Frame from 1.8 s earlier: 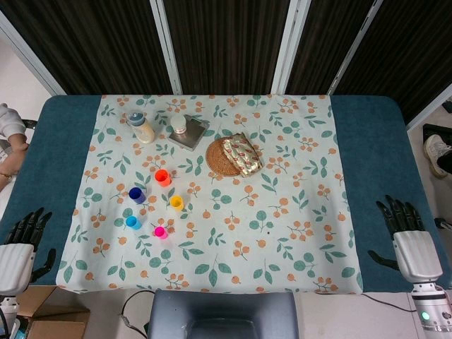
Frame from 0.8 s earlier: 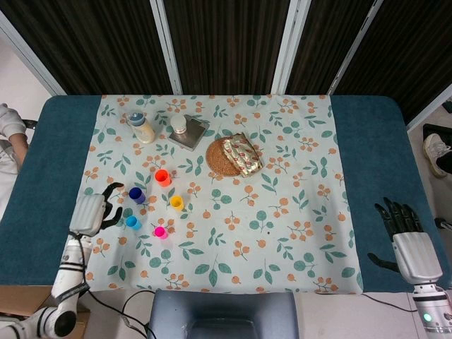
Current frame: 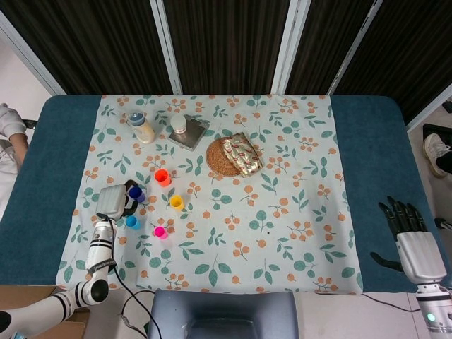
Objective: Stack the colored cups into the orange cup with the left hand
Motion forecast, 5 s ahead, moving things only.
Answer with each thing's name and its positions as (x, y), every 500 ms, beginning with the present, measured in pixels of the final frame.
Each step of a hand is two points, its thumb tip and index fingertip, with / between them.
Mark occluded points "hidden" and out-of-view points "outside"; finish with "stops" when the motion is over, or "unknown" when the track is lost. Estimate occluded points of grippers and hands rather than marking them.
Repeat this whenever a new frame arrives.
dark blue cup: (137, 194) (143, 172) (157, 173) (162, 176) stops
yellow cup: (177, 203) (177, 203) (177, 203) (177, 203) (177, 203) (174, 204) (170, 196) (162, 175) (160, 168) (161, 173) (161, 177)
left robot hand: (136, 201)/(138, 185) (143, 179)/(143, 163) (157, 180)/(157, 166) (169, 189)/(168, 160) (174, 208)/(177, 182) (175, 213)/(179, 194) (173, 204)/(176, 188) (168, 182)/(169, 167) (165, 175)/(165, 161) (166, 182)/(166, 161) (161, 195)/(160, 162)

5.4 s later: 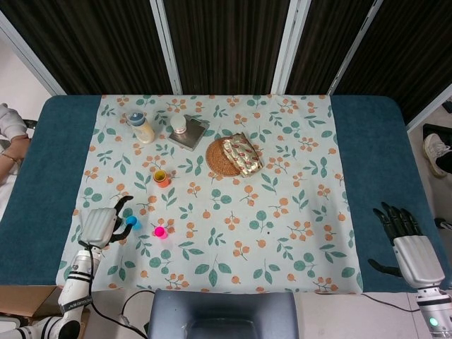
light blue cup: (133, 222) (134, 222) (136, 220) (145, 193) (154, 175) (161, 174) stops
pink cup: (161, 232) (161, 232) (161, 232) (161, 232) (161, 232) (161, 232) (161, 232) (161, 232) (161, 232) (161, 232) (162, 213)
left robot hand: (131, 225)/(133, 197) (131, 227)/(133, 209) (134, 226)/(136, 212) (144, 200)/(145, 185) (154, 182)/(154, 167) (160, 179)/(161, 166) (164, 192)/(165, 166) (164, 225)/(168, 191) (160, 246)/(166, 221) (161, 240)/(165, 224) (164, 219)/(166, 207)
right robot hand: (368, 260)/(374, 209) (369, 259)/(375, 208) (370, 258)/(375, 208) (370, 258)/(376, 207) (372, 257)/(379, 206) (375, 255)/(383, 204) (373, 256)/(380, 206) (369, 260)/(375, 209) (368, 261)/(373, 210) (369, 260)/(374, 209) (371, 259)/(376, 208)

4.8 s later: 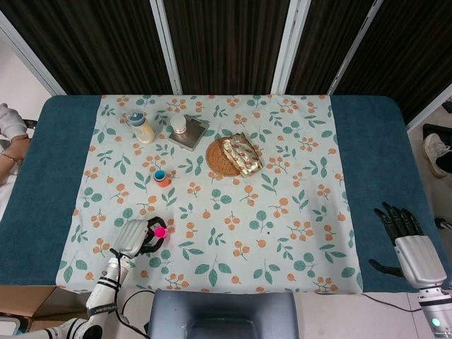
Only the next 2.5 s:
pink cup: (161, 232) (162, 185) (161, 172) stops
left robot hand: (162, 239)/(166, 226) (165, 190)/(167, 178) (164, 178)/(165, 166) (162, 179)/(163, 167) (159, 182)/(155, 149) (87, 264)/(89, 227)

